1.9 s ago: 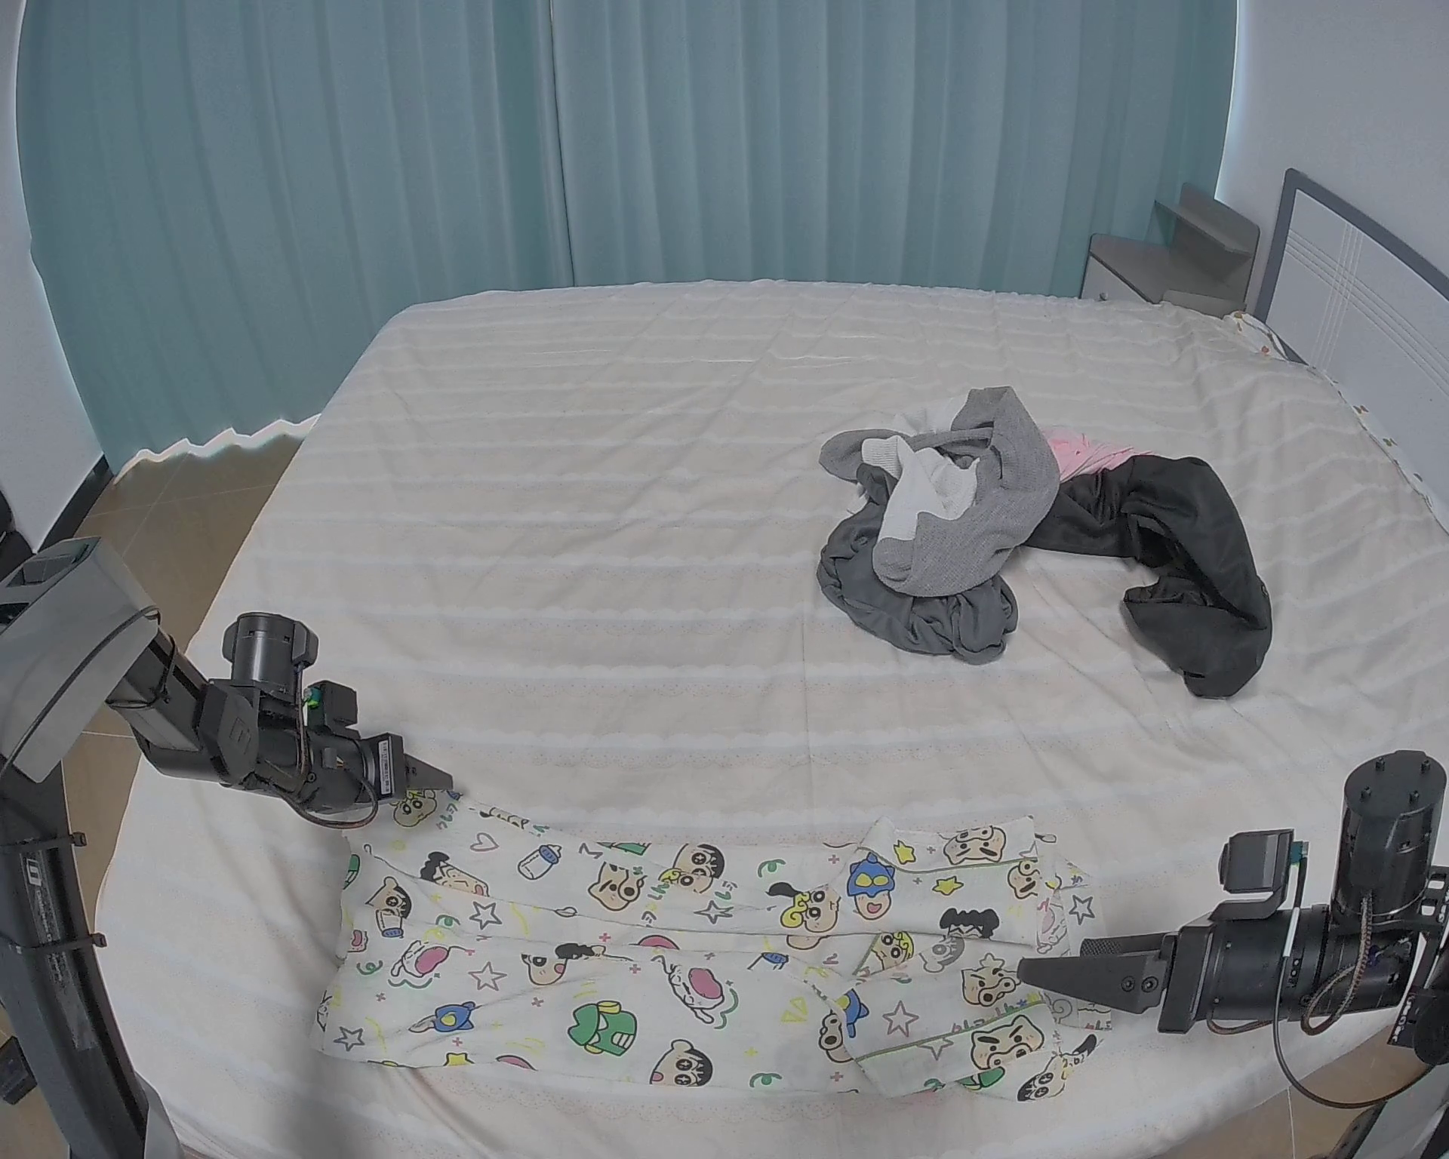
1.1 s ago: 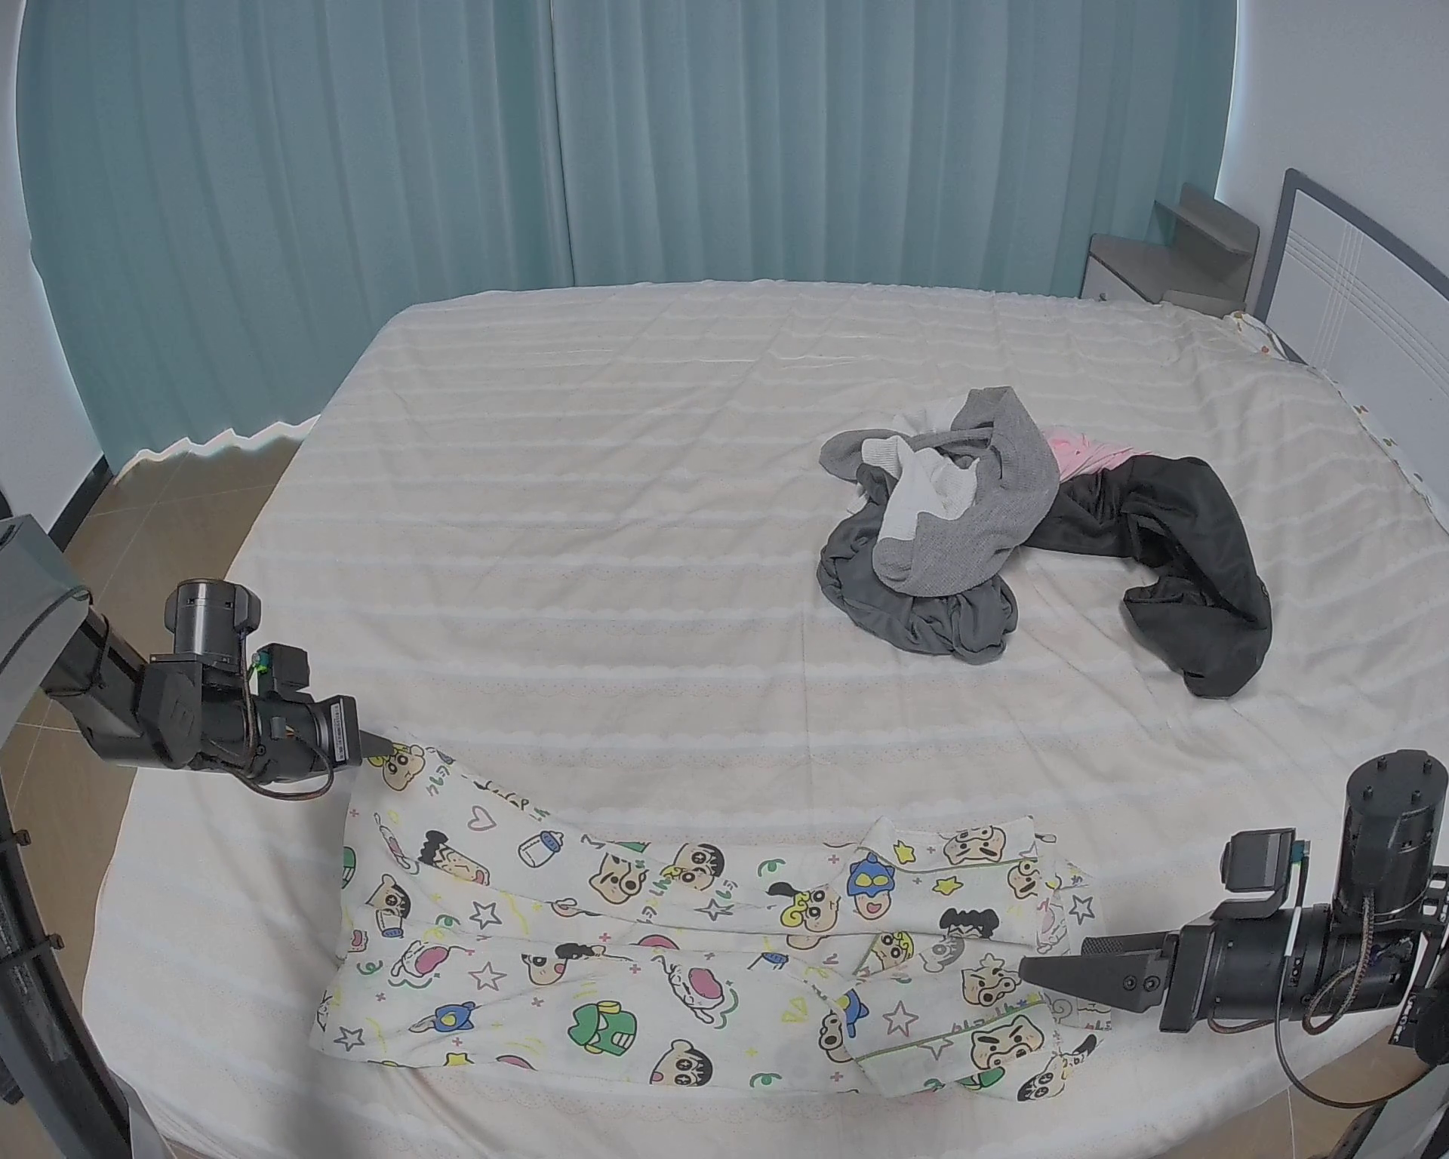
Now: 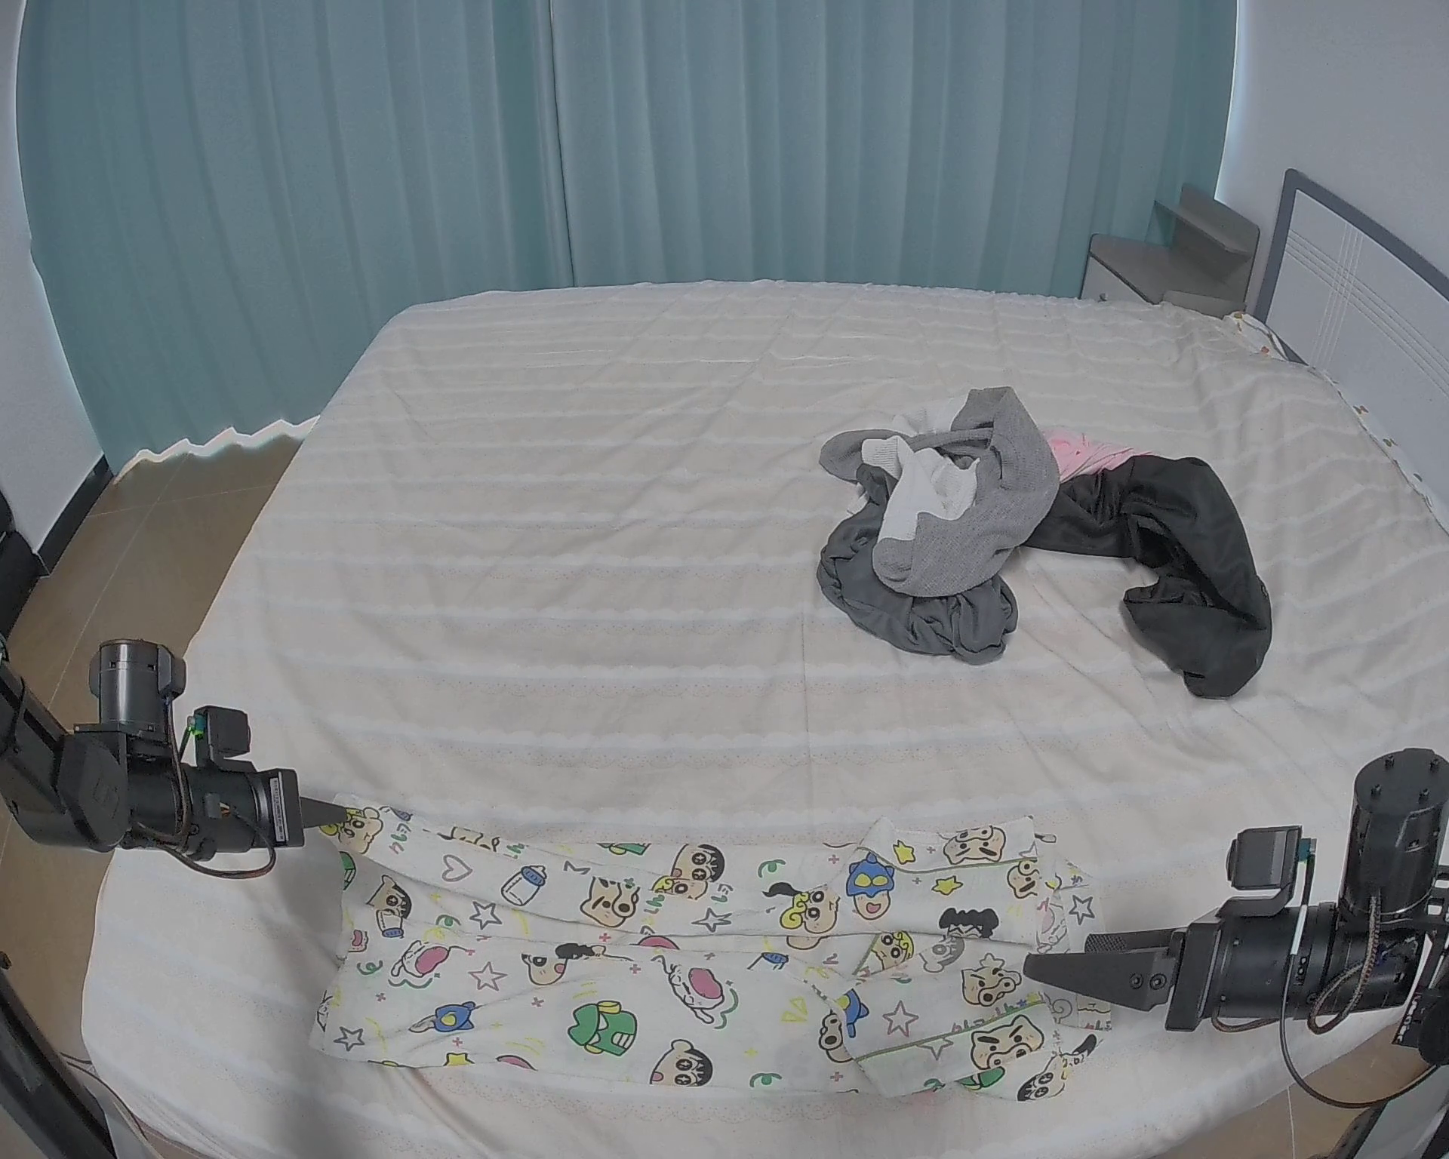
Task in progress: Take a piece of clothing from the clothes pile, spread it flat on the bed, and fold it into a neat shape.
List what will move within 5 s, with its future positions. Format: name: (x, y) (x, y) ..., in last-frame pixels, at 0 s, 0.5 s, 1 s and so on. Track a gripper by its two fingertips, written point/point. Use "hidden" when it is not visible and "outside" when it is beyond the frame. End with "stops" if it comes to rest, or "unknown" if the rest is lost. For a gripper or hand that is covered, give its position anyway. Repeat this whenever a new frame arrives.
white cartoon-print shirt: (702, 955) (708, 961) (710, 963) (711, 964) (711, 964) (711, 964) (710, 964) (701, 964) (653, 960) (569, 949) (528, 941)
robot's left gripper: (340, 812)/(343, 812) (333, 876)/(336, 876) (335, 920)/(337, 920) (344, 936)/(351, 937) (306, 936)/(374, 935) (336, 931)/(407, 927) (368, 950)/(432, 949) (384, 952)/(389, 952) (313, 918)/(317, 917) (192, 860)/(196, 857) (97, 796)/(98, 792)

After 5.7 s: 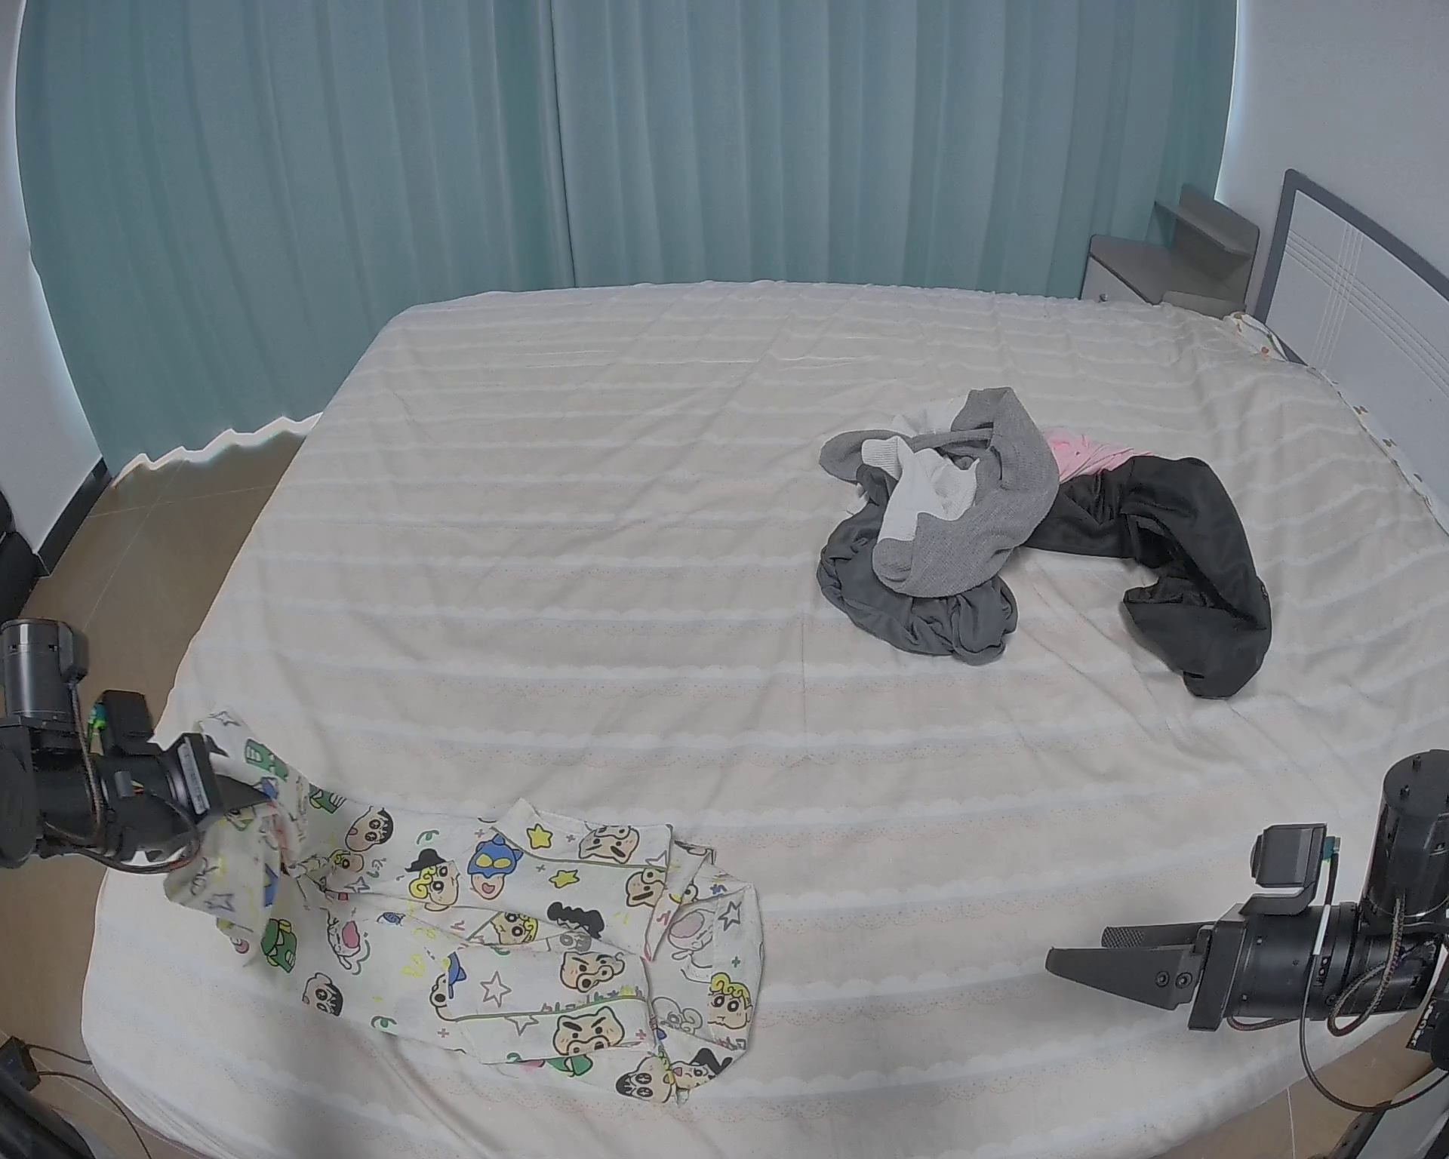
white cartoon-print shirt: (471, 930) (532, 935) (566, 939) (590, 935) (590, 918) (587, 885) (635, 886) (718, 890) stops
robot's left gripper: (257, 797)/(261, 794) (493, 833)/(501, 831) (670, 895)/(679, 893) (599, 881)/(717, 841) (521, 923)/(635, 879) (487, 908)/(588, 856) (458, 900)/(543, 836) (458, 913)/(541, 851) (459, 926)/(543, 866) stops
robot's right gripper: (1052, 958)/(1106, 937) (1052, 959)/(1107, 938) (1053, 959)/(1107, 938) (1052, 961)/(1106, 940) (1050, 964)/(1105, 943) (1031, 962)/(1088, 940) (881, 919)/(963, 910) (814, 954)/(905, 942) (836, 955)/(927, 945) (824, 946)/(915, 936) (852, 958)/(866, 956)

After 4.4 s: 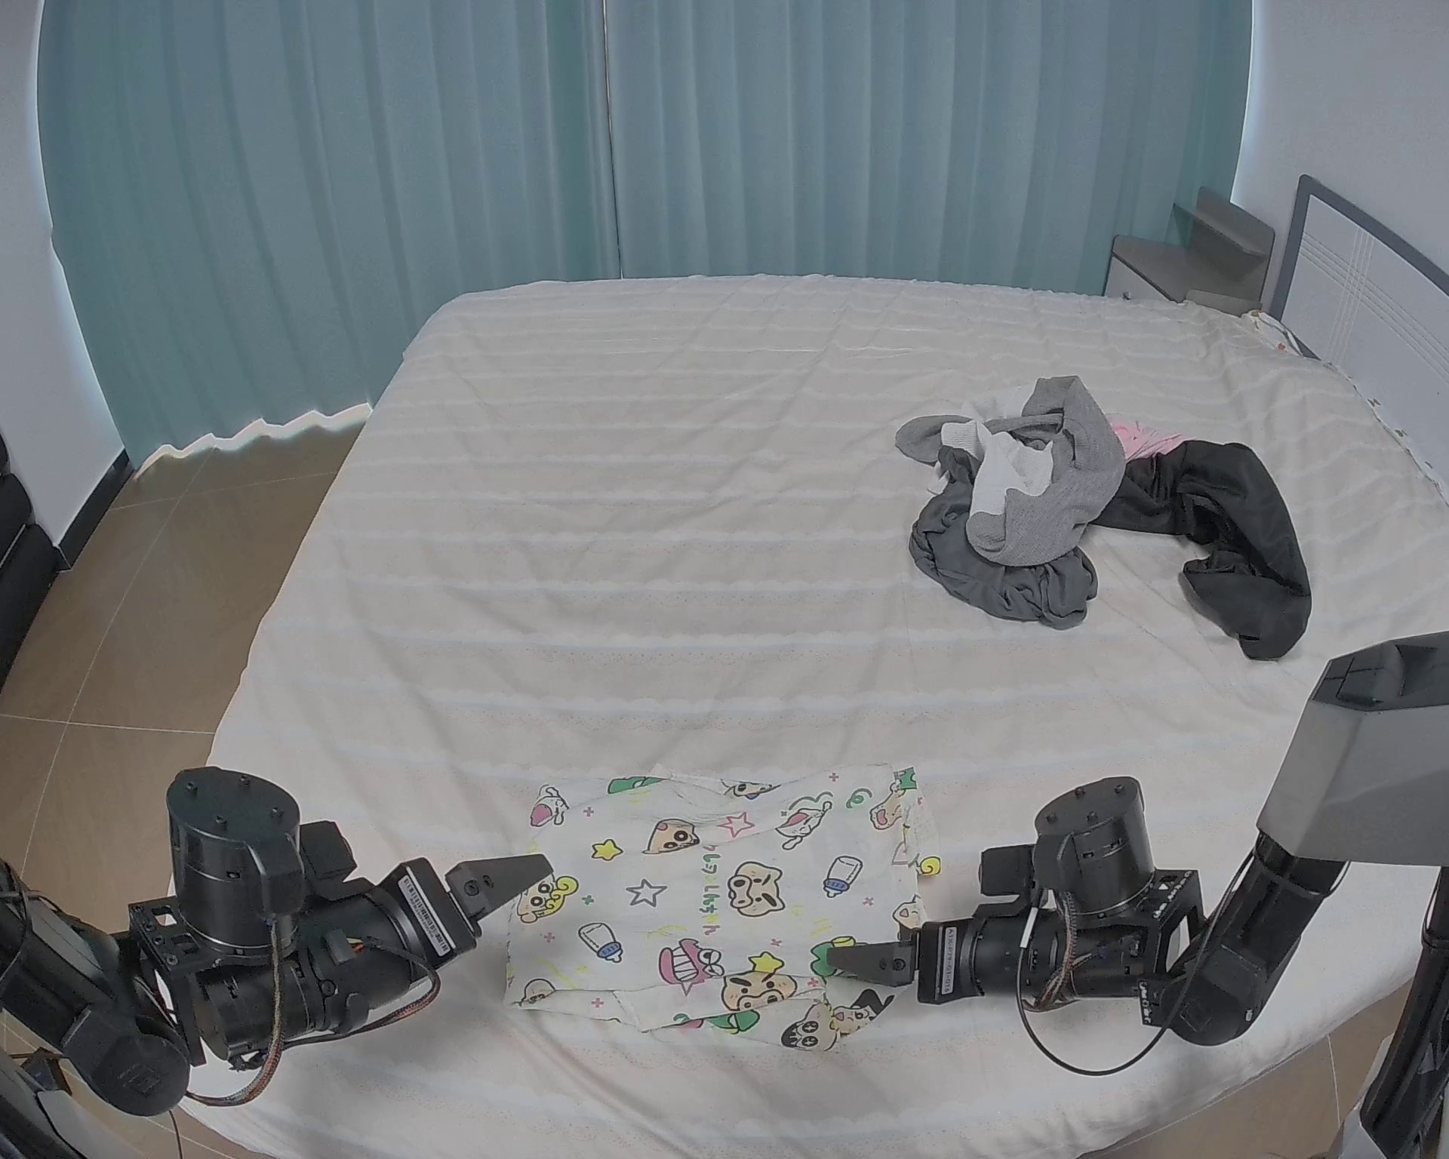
robot's left gripper: (459, 927)/(543, 867) (460, 927)/(544, 867) (460, 927)/(544, 867) (460, 926)/(544, 866) (460, 926)/(544, 866) (463, 925)/(544, 861) (463, 925)/(544, 860) (463, 924)/(544, 859) (465, 925)/(546, 859) (481, 925)/(557, 866) (482, 865)/(564, 835)
robot's right gripper: (833, 952)/(923, 942) (834, 956)/(879, 949) (890, 977)/(894, 976) (919, 977)/(923, 976) (905, 958)/(976, 946) (857, 946)/(941, 935) (897, 968)/(902, 967) (911, 987)/(926, 985) (914, 937)/(993, 929) (915, 877)/(992, 886) (874, 898)/(955, 911)

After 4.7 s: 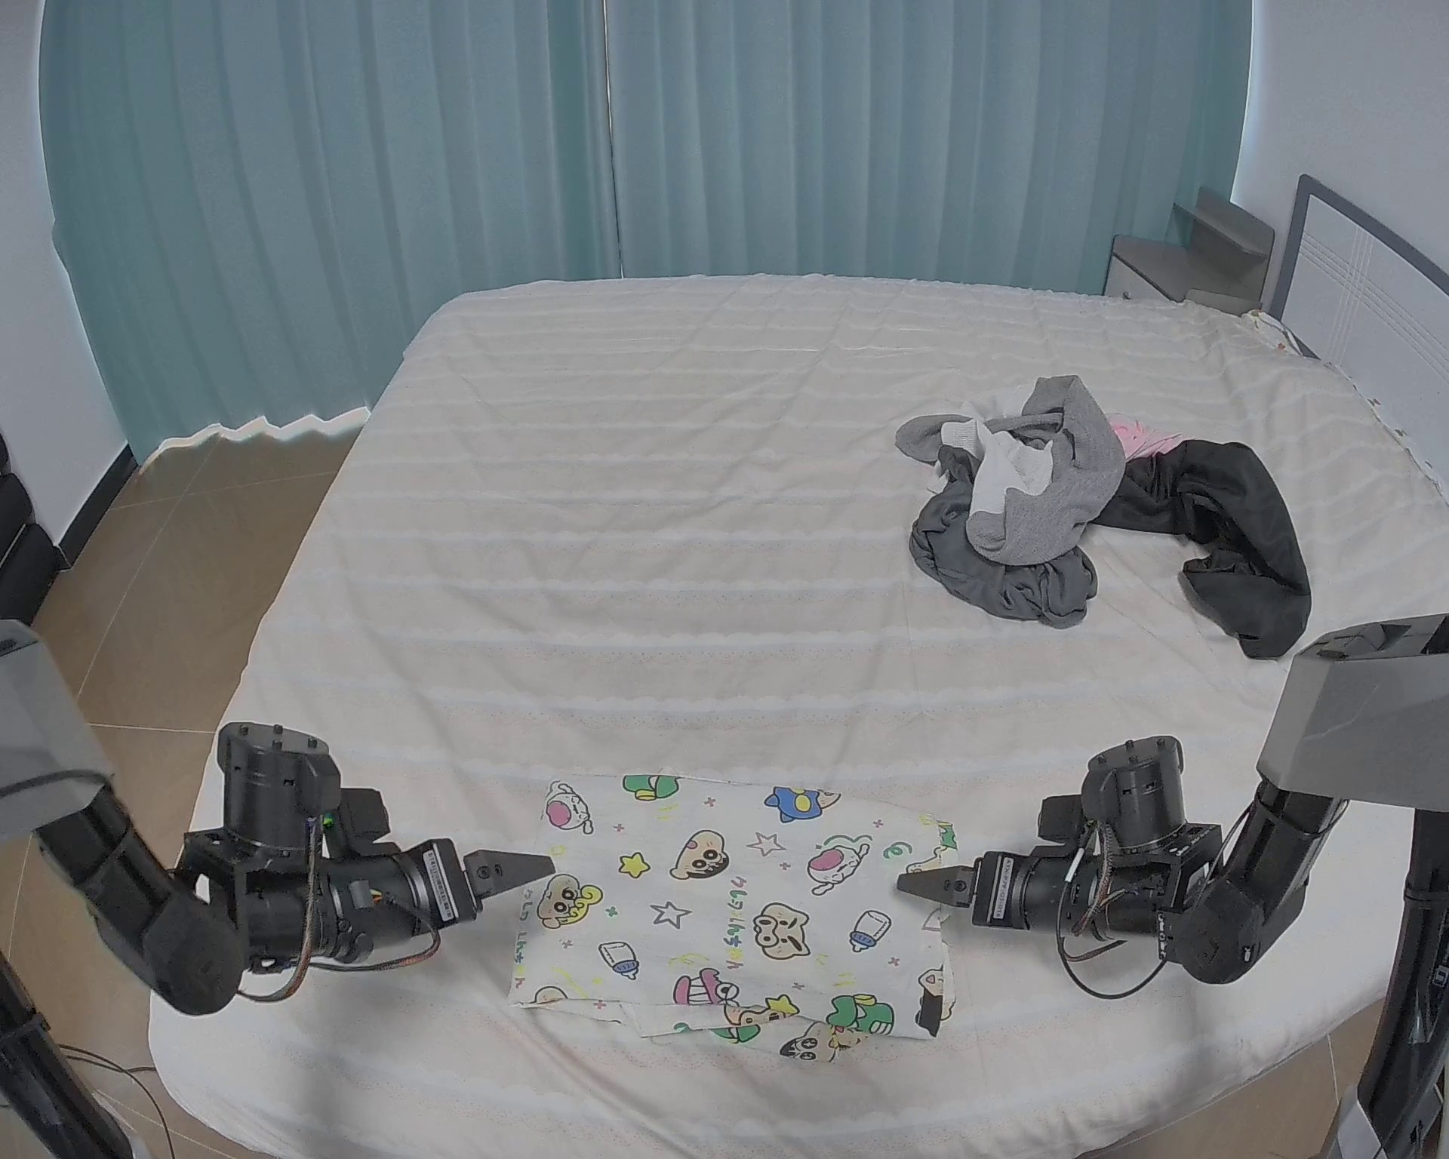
white cartoon-print shirt: (731, 912) (731, 912) (731, 912) (728, 910) (725, 903) (739, 895) (757, 887) (775, 880) (776, 899) (771, 925) (768, 939)
robot's left gripper: (464, 899)/(549, 867) (499, 866)/(580, 837) (542, 891)/(625, 867) (592, 895)/(601, 892) (594, 862)/(602, 857) (603, 850)/(612, 846) (632, 834)/(642, 830) (669, 832)/(678, 827) (675, 856)/(685, 852) (654, 885)/(663, 882) (631, 923)/(640, 919)
robot's right gripper: (903, 880)/(981, 892) (851, 903)/(934, 914) (816, 915)/(903, 924) (826, 912)/(834, 914) (820, 883)/(828, 885) (823, 864)/(831, 866) (844, 840)/(851, 842) (867, 830)/(875, 832) (880, 841)/(887, 844) (872, 894)/(880, 895) (878, 934)/(886, 935)

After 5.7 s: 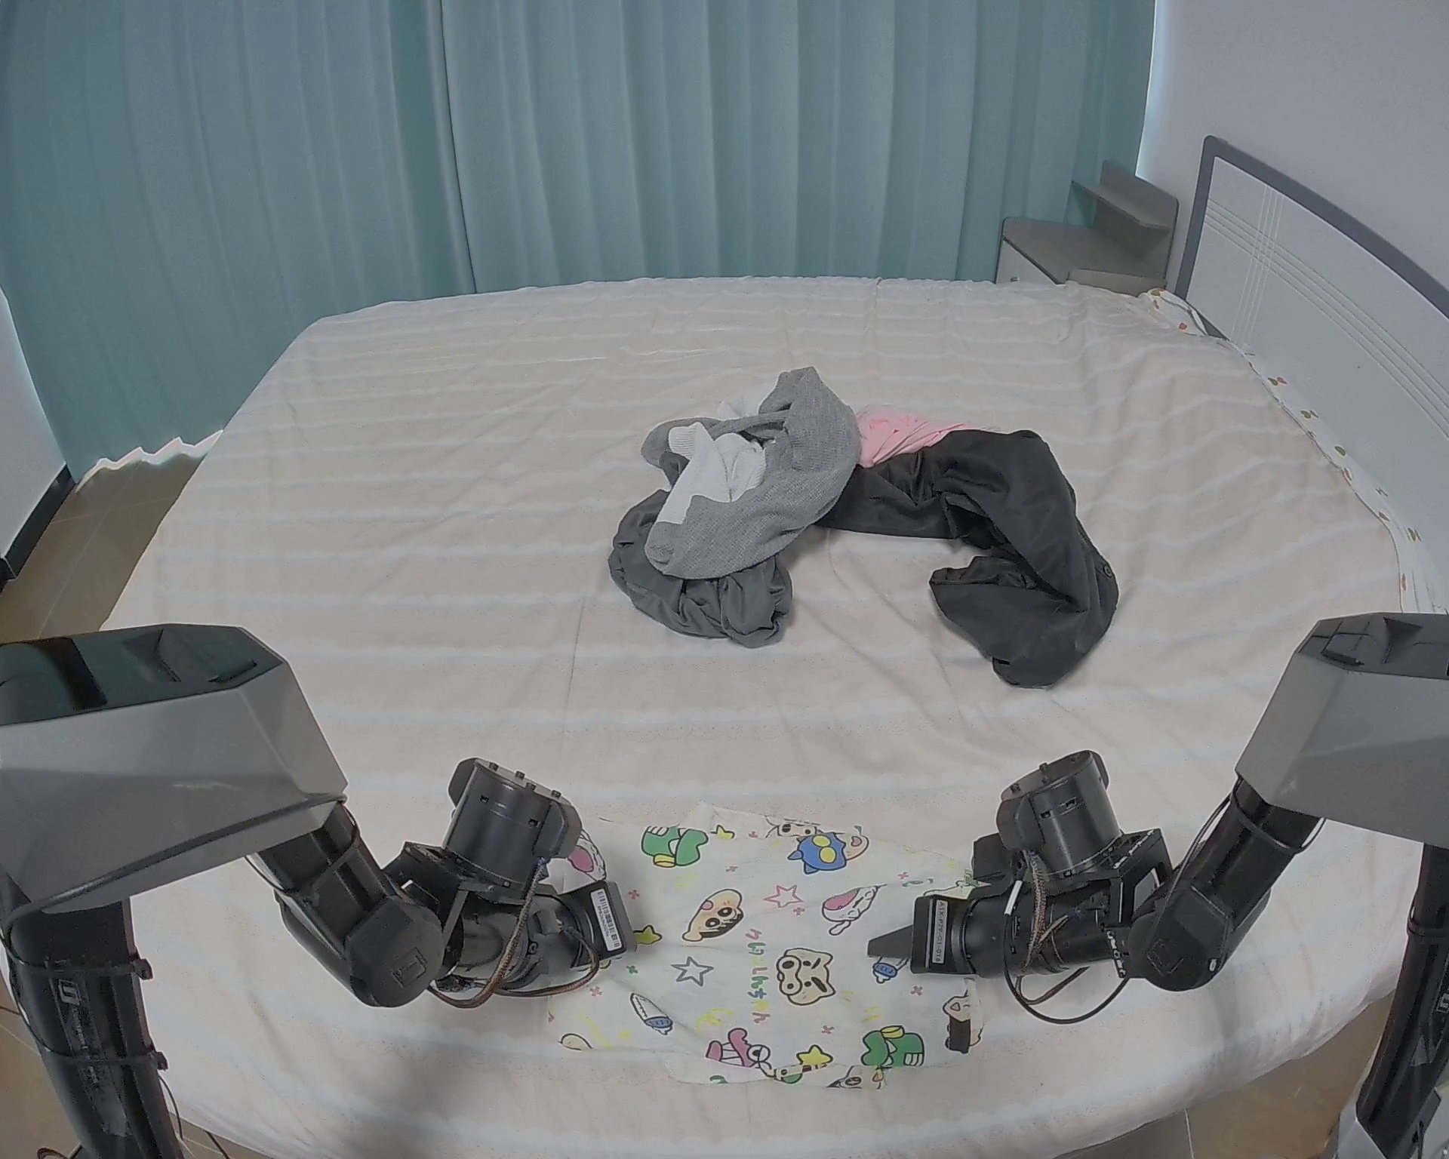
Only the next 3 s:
robot's left gripper: (608, 940)/(626, 934) (538, 992)/(638, 960) (516, 1005)/(616, 975) (410, 897)/(506, 852) (162, 850)/(252, 818) (4, 915)/(75, 896) (27, 965)/(109, 976)
robot's right gripper: (874, 947)/(897, 950) (891, 970)/(985, 976) (929, 995)/(1025, 996) (1035, 867)/(1130, 872) (1255, 817)/(1336, 818) (1401, 861)/outside (1383, 950)/outside

